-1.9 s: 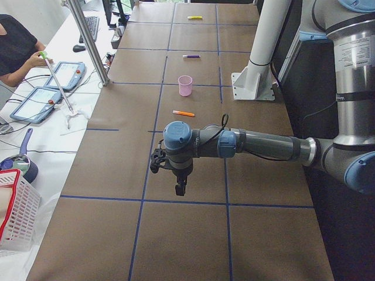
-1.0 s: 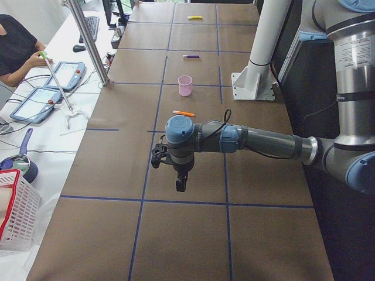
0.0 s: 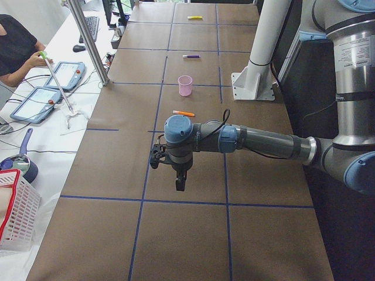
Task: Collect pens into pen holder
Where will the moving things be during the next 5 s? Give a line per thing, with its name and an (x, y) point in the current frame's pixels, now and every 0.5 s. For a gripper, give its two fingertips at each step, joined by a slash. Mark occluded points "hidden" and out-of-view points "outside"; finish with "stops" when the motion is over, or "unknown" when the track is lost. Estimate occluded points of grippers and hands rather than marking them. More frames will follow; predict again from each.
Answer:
green pen: hidden hidden (180, 158) (180, 158) (180, 158) (180, 158) (180, 158) (179, 156) (178, 154) (178, 151) (176, 115)
robot's left gripper: (182, 187)/(185, 167) (182, 181)/(186, 162) (178, 164)/(184, 148) (175, 155)/(181, 141) (172, 161)/(178, 148) (173, 164)/(178, 150) (172, 163)/(176, 151) (173, 161)/(176, 154) (174, 157)/(175, 155) (171, 130)/(172, 128) (168, 96)/(170, 94)

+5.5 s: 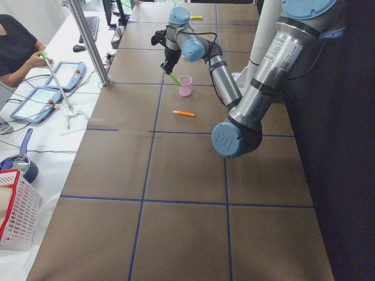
green pen: (174, 78) (175, 75) (176, 72) (177, 69) hidden hidden hidden hidden hidden hidden hidden
robot's left gripper: (168, 74)/(170, 72) (175, 65)/(177, 64) (176, 65)/(177, 64) (176, 69)/(177, 67) (178, 69)/(180, 67) (178, 72)/(181, 66) (175, 69)/(180, 59) (167, 79)/(172, 68) stops
robot's right gripper: (196, 1)/outside (197, 1)/outside (196, 1)/outside (196, 2)/outside (196, 2)/outside (196, 2)/outside (196, 4)/(195, 0) (191, 11)/(190, 7) (189, 17)/(190, 13) (190, 21)/(191, 17) (191, 21)/(191, 17)

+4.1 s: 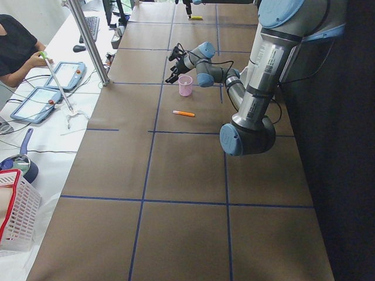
yellow pen: (195, 18) (195, 18) (195, 18) (195, 18) (193, 17) (184, 15) (176, 13) (172, 15) hidden hidden hidden
robot's left gripper: (166, 82)/(171, 71) (167, 81)/(171, 70) (167, 81)/(171, 70) (167, 81)/(171, 70) (166, 80)/(171, 69) (166, 81)/(171, 70) (166, 84)/(171, 73) (163, 92)/(166, 80) (160, 102)/(163, 90) (160, 106)/(164, 94) (160, 108)/(164, 96)
robot's right gripper: (189, 19)/(190, 15) (190, 21)/(191, 17) (191, 21)/(192, 17) (192, 20)/(192, 18) (192, 19)/(192, 18) (183, 16)/(183, 15) (173, 14)/(173, 13) (168, 20)/(167, 19) (168, 34)/(168, 34) (178, 51)/(177, 50) (184, 58)/(183, 58)

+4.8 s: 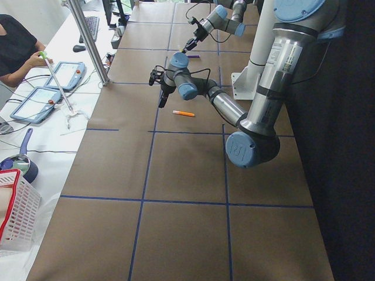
robot's left gripper: (160, 108)/(164, 96) (161, 109)/(164, 97) (161, 110)/(165, 98) (162, 110)/(165, 98) (165, 110)/(168, 97) (169, 106)/(172, 94) (167, 104)/(172, 93) (170, 108)/(176, 98) (170, 112)/(177, 103) (176, 115)/(181, 105) (177, 118)/(182, 108)
robot's right gripper: (183, 56)/(183, 56) (183, 63)/(182, 62) (182, 67)/(181, 66) (182, 70)/(181, 68) (185, 67)/(183, 64) (184, 63)/(181, 59) (178, 57)/(176, 54) (172, 46)/(171, 43) (170, 37)/(170, 35) stops

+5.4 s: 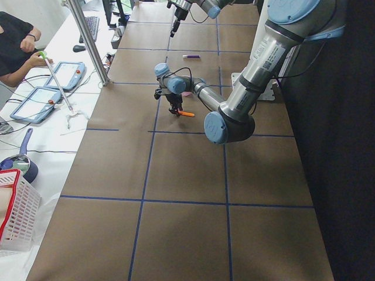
orange pen: (183, 114) (183, 114) (178, 101) (173, 87) (170, 76) (175, 73) (180, 70) (183, 74) (185, 81) (185, 86) (185, 86)
robot's left gripper: (180, 116)/(182, 112) (180, 116)/(182, 113) (177, 111)/(178, 109) (171, 89)/(172, 87) (164, 69)/(165, 67) (170, 66)/(172, 64) (177, 67)/(179, 65) (180, 70)/(181, 68) (182, 71)/(185, 66) (182, 72)/(187, 63) (177, 66)/(184, 55)
robot's right gripper: (171, 38)/(171, 35) (172, 38)/(172, 35) (172, 37)/(172, 34) (172, 37)/(172, 34) (172, 37)/(172, 34) (172, 37)/(172, 34) (171, 37)/(172, 34) (171, 38)/(172, 35) (171, 38)/(172, 35) (172, 40)/(172, 36) (176, 47)/(177, 42)

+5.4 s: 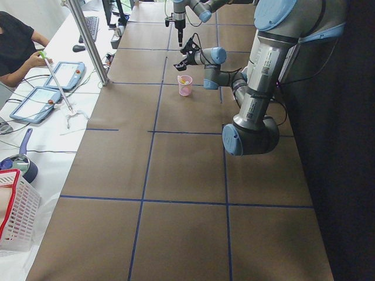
robot's left gripper: (175, 66)/(182, 54) (175, 69)/(182, 57) (175, 71)/(182, 60) (175, 72)/(182, 61) (175, 73)/(182, 62) (175, 73)/(182, 61) (175, 73)/(182, 61) (175, 76)/(182, 64) (175, 76)/(182, 65) (175, 76)/(182, 65) (175, 81)/(182, 70)
robot's right gripper: (181, 47)/(181, 41) (185, 52)/(184, 46) (189, 56)/(188, 50) (189, 58)/(189, 52) (189, 59)/(189, 54) (189, 59)/(189, 54) (189, 59)/(189, 55) (189, 59)/(190, 56) (187, 56)/(187, 55) (183, 49)/(183, 48) (182, 53)/(182, 52)

